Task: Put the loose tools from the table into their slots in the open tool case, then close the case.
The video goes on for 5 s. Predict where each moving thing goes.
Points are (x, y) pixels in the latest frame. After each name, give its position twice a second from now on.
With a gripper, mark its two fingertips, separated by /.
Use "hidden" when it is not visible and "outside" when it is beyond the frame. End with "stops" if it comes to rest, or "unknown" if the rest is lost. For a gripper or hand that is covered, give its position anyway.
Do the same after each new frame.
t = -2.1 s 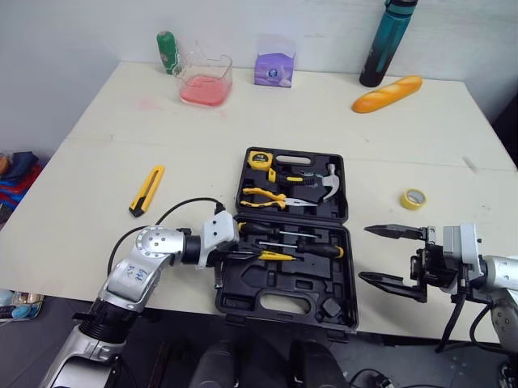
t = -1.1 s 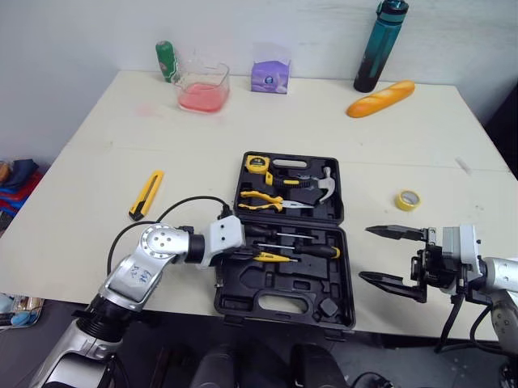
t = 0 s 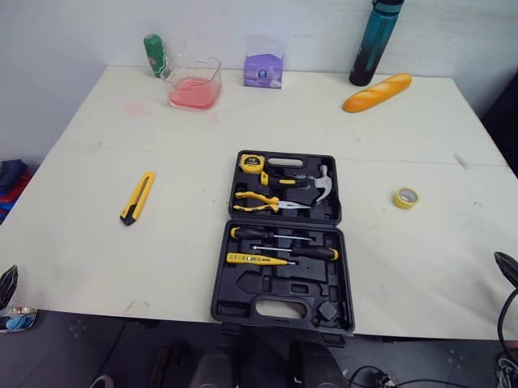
yellow utility knife: (142, 195) (142, 195) (142, 195) (142, 195) (142, 195) (141, 195) (140, 193) (189, 217) (251, 248) (287, 267) (286, 271)
left gripper: (8, 271)/(15, 265) (45, 248)/(52, 245) (81, 225)/(88, 224) (114, 205)/(122, 205) (134, 200)/(141, 198) (143, 205)/(150, 202) (139, 205)/(145, 201) (184, 221)/(187, 227) (242, 242)/(241, 259) (275, 255)/(272, 280) (273, 259)/(271, 282)
right gripper: (495, 253)/(499, 265) (449, 228)/(446, 252) (403, 203)/(394, 238) (361, 185)/(349, 230) (344, 192)/(335, 242) (342, 189)/(332, 239) (339, 191)/(328, 240) (355, 209)/(346, 257) (375, 230)/(368, 278) (387, 244)/(381, 292) (385, 244)/(380, 294)

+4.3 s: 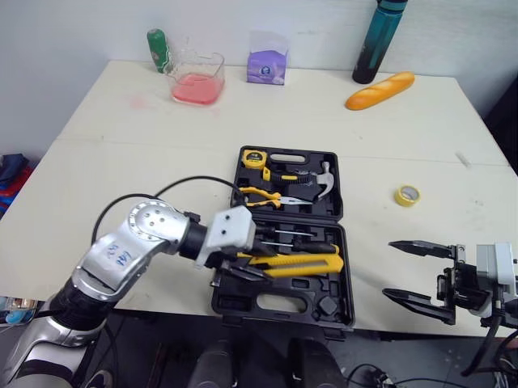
yellow utility knife: (288, 266) (286, 270) (284, 273) (282, 277) (283, 279) stops
left gripper: (276, 254)/(273, 279) (274, 258)/(271, 281) (272, 261)/(270, 283) (270, 265)/(268, 285) (268, 266)/(264, 288) (267, 267)/(260, 292) (269, 266)/(258, 303) (269, 254)/(258, 294) (267, 247)/(254, 282) (266, 237)/(255, 273) (269, 248)/(264, 266)

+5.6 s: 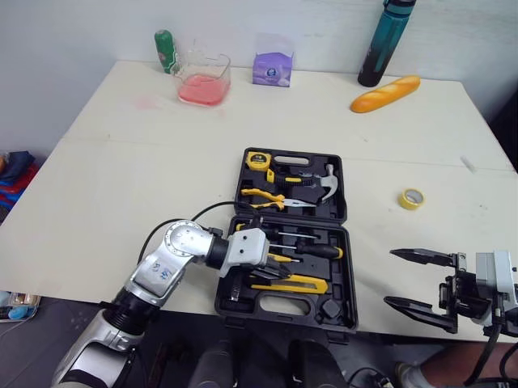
left gripper: (291, 272)/(287, 277) (284, 252)/(278, 269) (276, 233)/(270, 262) (247, 209)/(248, 247) (169, 196)/(191, 225) (113, 198)/(146, 213) (181, 174)/(207, 201) (220, 167)/(242, 201) (248, 188)/(265, 228) (252, 194)/(268, 235) (255, 199)/(268, 243)
right gripper: (389, 251)/(384, 299) (398, 246)/(388, 290) (406, 240)/(392, 281) (438, 232)/(413, 265) (498, 228)/(459, 248) (516, 234)/(478, 246) (465, 181)/(428, 202) (439, 185)/(420, 211) (418, 186)/(408, 214) (408, 189)/(400, 217) (403, 192)/(397, 215)

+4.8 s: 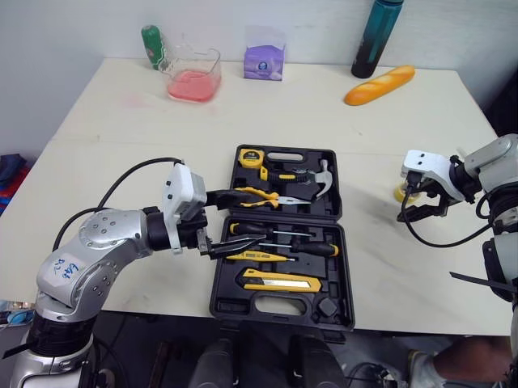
yellow tape roll: (410, 198) (405, 196) (400, 190) (357, 241) (340, 293) (332, 299) (329, 303) stops
left gripper: (252, 196)/(267, 237) (260, 205)/(269, 253) (266, 215)/(270, 273) (265, 234)/(257, 292) (253, 244)/(252, 299) (251, 244)/(250, 298) (250, 244)/(249, 297) (248, 243)/(248, 296) (244, 241)/(245, 293) (243, 244)/(243, 296) (241, 247)/(240, 300)
right gripper: (404, 191)/(397, 219) (402, 194)/(398, 210) (399, 192)/(396, 200) (359, 243)/(360, 254) (344, 294)/(348, 309) (336, 300)/(342, 315) (330, 305)/(342, 325) (327, 304)/(342, 326) (321, 298)/(329, 312) (316, 300)/(318, 307) (317, 300)/(318, 307)

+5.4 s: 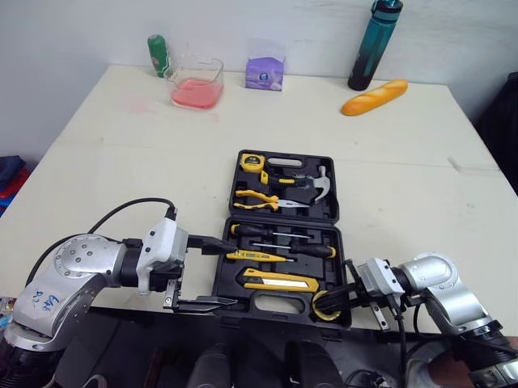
yellow tape roll: (327, 306) (325, 306) (327, 306) (327, 306) (325, 306) (324, 305) (325, 298) stops
left gripper: (239, 249)/(237, 302) (232, 248)/(232, 299) (185, 214)/(193, 239) (195, 207)/(197, 210) (213, 210)/(214, 213) (226, 212)/(228, 216) (224, 213)/(226, 217) (198, 203)/(210, 213) (181, 188)/(200, 198) (219, 185)/(224, 181) (230, 189)/(235, 185)
right gripper: (314, 302)/(316, 308) (312, 302)/(313, 308) (349, 230)/(349, 235) (354, 226)/(354, 230) (343, 226)/(344, 231) (333, 224)/(335, 230) (330, 219)/(331, 224) (343, 210)/(337, 222) (355, 198)/(343, 213) (335, 191)/(335, 197) (326, 192)/(332, 199)

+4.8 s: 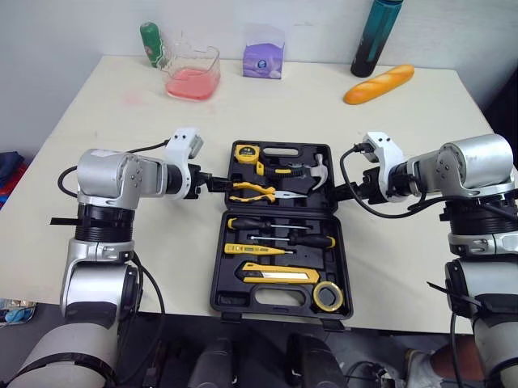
yellow utility knife: (278, 274) (278, 274) (278, 274) (278, 274) (278, 274) (280, 273) (285, 269) (280, 250) (271, 238) (264, 238) hidden
yellow tape roll: (328, 297) (328, 297) (328, 297) (328, 297) (329, 297) (331, 297) (336, 291) (329, 271) (315, 260) (306, 261) hidden
black tool case: (282, 232) (282, 232) (282, 232) (282, 232) (283, 232) (285, 231) (290, 227) (287, 200) (282, 191) (277, 213) (277, 225)
left gripper: (228, 188)/(234, 183) (231, 192)/(237, 187) (234, 188)/(242, 183) (233, 185)/(243, 179) (233, 189)/(243, 184) (238, 191)/(244, 188) (240, 188)/(246, 186) (239, 168)/(244, 168) (230, 158)/(234, 162) (212, 174)/(218, 180) (192, 185)/(201, 196)
right gripper: (329, 191)/(333, 197) (321, 194)/(329, 200) (323, 193)/(330, 199) (325, 193)/(331, 199) (326, 193)/(331, 198) (324, 190)/(329, 195) (326, 183)/(331, 189) (330, 172)/(332, 177) (336, 172)/(333, 177) (342, 194)/(337, 199) (350, 216)/(345, 223)

